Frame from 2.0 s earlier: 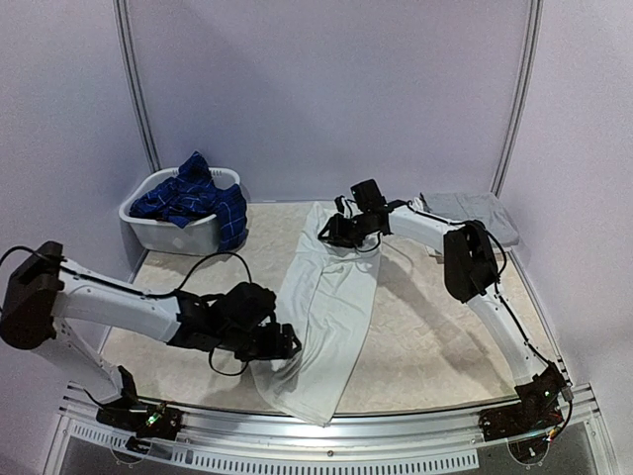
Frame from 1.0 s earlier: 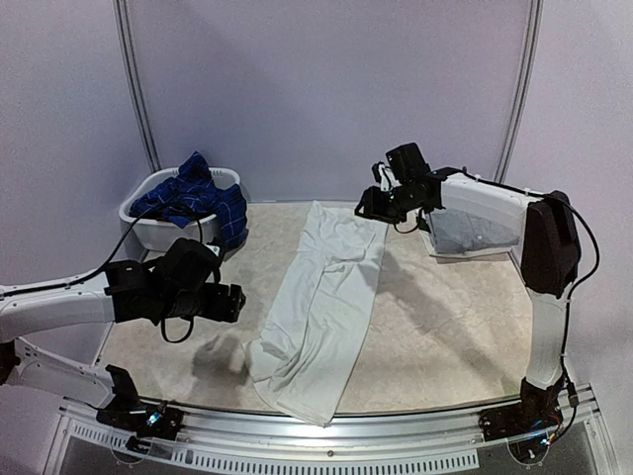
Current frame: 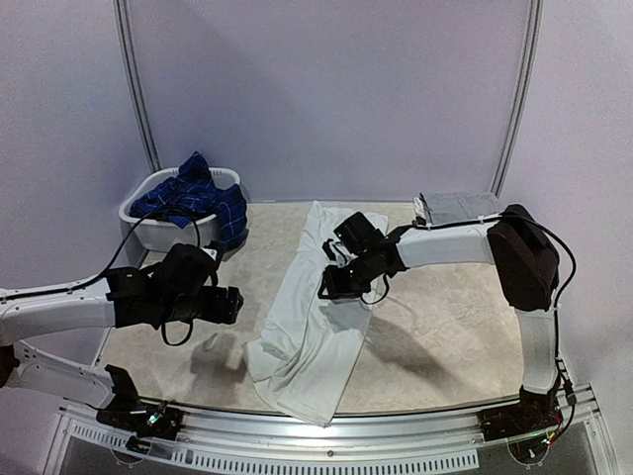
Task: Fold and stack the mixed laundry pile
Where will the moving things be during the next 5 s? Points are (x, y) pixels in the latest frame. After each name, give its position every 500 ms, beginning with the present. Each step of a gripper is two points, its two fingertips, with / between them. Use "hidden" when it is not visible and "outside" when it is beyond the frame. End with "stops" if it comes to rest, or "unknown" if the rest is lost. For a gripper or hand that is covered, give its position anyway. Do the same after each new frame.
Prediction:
white shirt: (322, 316) (324, 311) (329, 300) (329, 300) (330, 300) (330, 301) (329, 305) (328, 309) stops
robot's left gripper: (210, 295)/(242, 301) (211, 295)/(243, 301) (223, 309)/(252, 315) (239, 333)/(258, 338) (267, 342)/(273, 344) (271, 360)/(271, 360) (264, 375)/(265, 375) (260, 381)/(261, 381) stops
robot's right gripper: (320, 296)/(331, 295) (330, 291)/(341, 292) (338, 279)/(348, 279) (331, 270)/(343, 269) (362, 294)/(375, 292) (370, 336)/(391, 333) (368, 374)/(390, 372) (356, 397)/(373, 396) (360, 402)/(363, 402) (368, 404)/(368, 404) (384, 403)/(385, 403)

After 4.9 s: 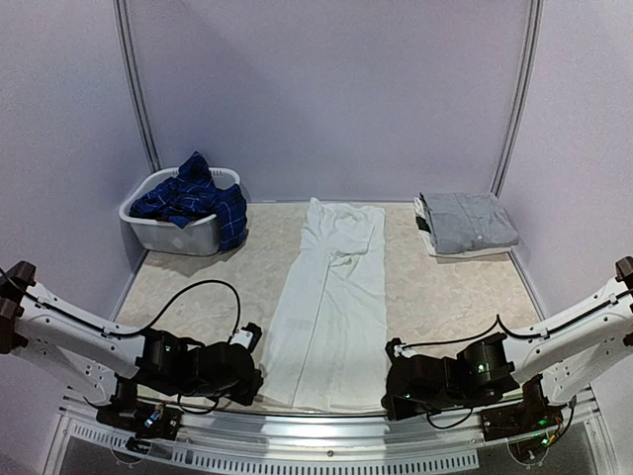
white shirt: (331, 313) (332, 310) (334, 295) (336, 275) (337, 269) stops
robot's left gripper: (261, 382)/(261, 382) (268, 367)/(269, 367) (273, 335)/(274, 335) (280, 294)/(280, 294) (289, 264)/(289, 264) (293, 260)/(293, 260) (294, 259)/(295, 259) (297, 261)/(297, 261) (291, 254)/(294, 254) (255, 248)/(286, 246) (221, 258)/(253, 256)
robot's right gripper: (383, 403)/(383, 403) (385, 391)/(385, 391) (387, 352)/(387, 352) (394, 304)/(395, 304) (396, 271)/(396, 270) (390, 263)/(390, 263) (384, 260)/(384, 260) (386, 263)/(387, 263) (378, 245)/(391, 245) (367, 251)/(377, 250) (326, 282)/(330, 281)

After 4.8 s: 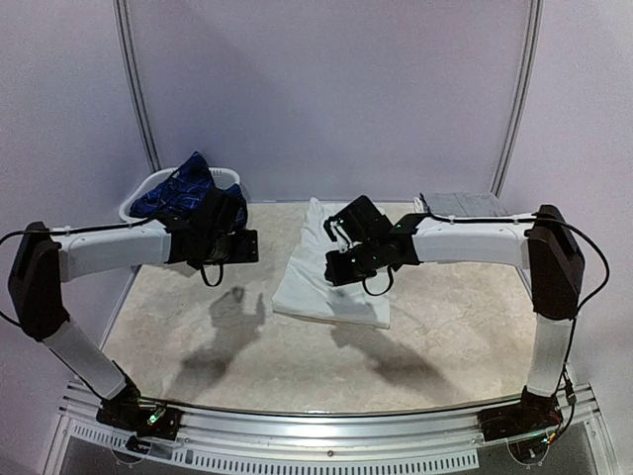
robot's left gripper: (224, 250)/(256, 248) (225, 259)/(256, 258) (229, 265)/(260, 266) (232, 279)/(263, 283) (243, 288)/(271, 291) (259, 298)/(282, 300) (265, 310)/(281, 310) (266, 314)/(272, 314) (263, 297)/(284, 296) (264, 303)/(279, 303) (268, 307)/(279, 306)
robot's right gripper: (327, 276)/(332, 275) (333, 286)/(337, 285) (344, 280)/(348, 279) (348, 265)/(353, 265) (340, 229)/(359, 228) (384, 288)/(405, 289) (399, 293)/(421, 296) (399, 302)/(420, 304) (390, 310)/(410, 314) (387, 316)/(407, 320) (385, 317)/(404, 322)

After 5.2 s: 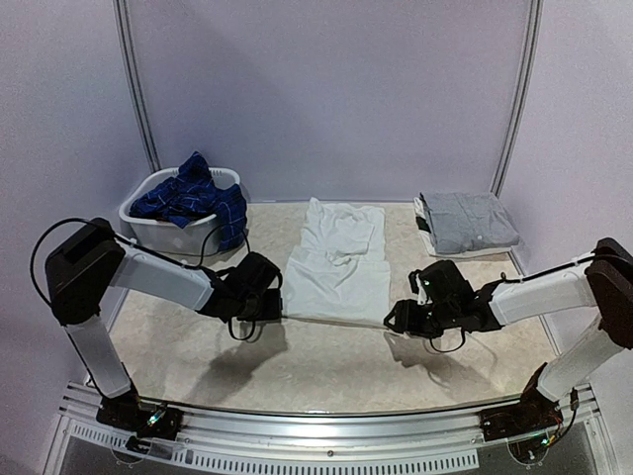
white shirt: (339, 267) (339, 267) (339, 268) (339, 271) (339, 276) (339, 287) (342, 280) (344, 278) (344, 273) stops
robot's left gripper: (270, 309)/(281, 308) (275, 309)/(278, 309) (278, 309)/(279, 308) (277, 312)/(278, 312) (277, 315)/(277, 315) (273, 322)/(274, 322) (270, 294)/(271, 295) (275, 262)/(276, 262) (282, 239)/(283, 239) (288, 228)/(289, 228) (291, 233)/(291, 233)
robot's right gripper: (384, 322)/(404, 326) (378, 319)/(389, 322) (380, 325)/(382, 326) (381, 328)/(381, 328) (389, 332)/(389, 332) (399, 330)/(400, 330) (413, 297)/(413, 297) (416, 269)/(416, 269) (410, 245)/(410, 245) (402, 234)/(402, 234) (396, 238)/(397, 238)

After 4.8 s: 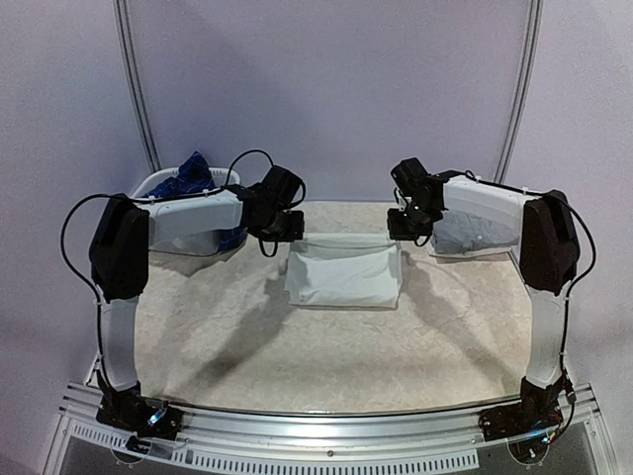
robot's left gripper: (291, 233)/(291, 232) (285, 236)/(294, 236) (258, 217)/(288, 215) (260, 269)/(274, 270) (258, 300)/(271, 303) (266, 301)/(278, 304) (271, 307)/(281, 310) (284, 304)/(294, 307) (290, 299)/(297, 302) (294, 301)/(296, 301) (289, 300)/(289, 300)
robot's right gripper: (399, 237)/(399, 237) (388, 239)/(403, 239) (389, 217)/(412, 220) (374, 275)/(391, 275) (387, 290)/(402, 290) (386, 299)/(400, 299) (380, 299)/(394, 299) (378, 304)/(392, 305) (382, 306)/(396, 307) (382, 303)/(395, 304) (386, 301)/(387, 302)

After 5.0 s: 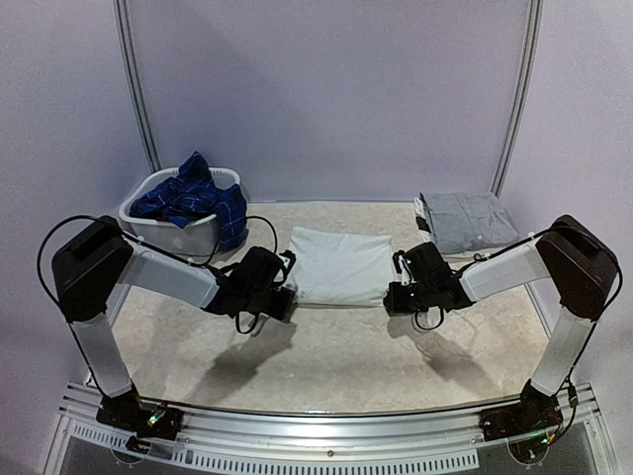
white shirt: (342, 268) (336, 276) (334, 280) (334, 281) (334, 281) (334, 281) (334, 281) (333, 282) (335, 285) stops
robot's left gripper: (288, 300)/(288, 300) (277, 303)/(277, 303) (247, 297)/(276, 307) (334, 278)/(352, 308) (374, 305)/(373, 332) (378, 310)/(375, 328) (377, 318)/(377, 318) (370, 306)/(370, 306) stops
robot's right gripper: (387, 301)/(387, 302) (384, 308)/(385, 308) (382, 308)/(408, 308) (420, 265)/(448, 277) (441, 268)/(468, 284) (445, 266)/(472, 282) (439, 270)/(466, 286) (418, 264)/(441, 282) (388, 263)/(408, 283) (378, 275)/(389, 291) (374, 276)/(380, 287)

